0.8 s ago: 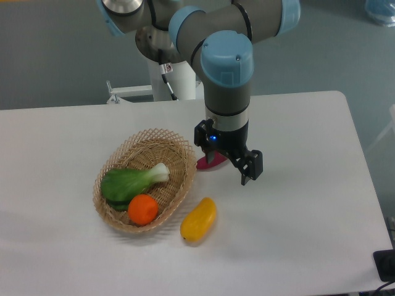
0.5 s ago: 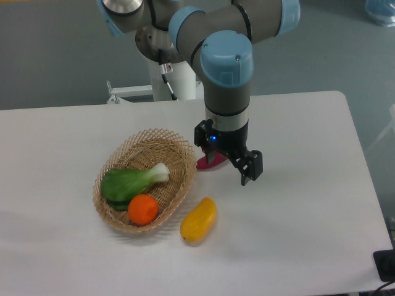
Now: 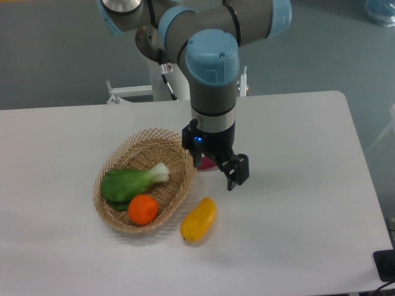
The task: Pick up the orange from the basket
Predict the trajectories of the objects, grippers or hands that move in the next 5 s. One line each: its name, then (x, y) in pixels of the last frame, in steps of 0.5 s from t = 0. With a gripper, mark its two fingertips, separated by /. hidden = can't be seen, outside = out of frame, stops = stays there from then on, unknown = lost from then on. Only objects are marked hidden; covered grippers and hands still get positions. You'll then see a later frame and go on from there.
orange: (143, 210) (143, 210) (143, 210) (143, 210) (143, 210) (143, 210) (143, 211) (144, 211) (146, 210) (170, 200) (217, 179)
gripper: (230, 186)/(199, 165) (189, 205)/(155, 188) (157, 206)/(131, 186) (158, 214)/(131, 195) (155, 214)/(130, 196) (155, 216)/(131, 198) (152, 215)/(134, 201) (150, 213)/(135, 202) (149, 211)/(134, 199) (175, 200)/(158, 188) (225, 178)/(207, 164)

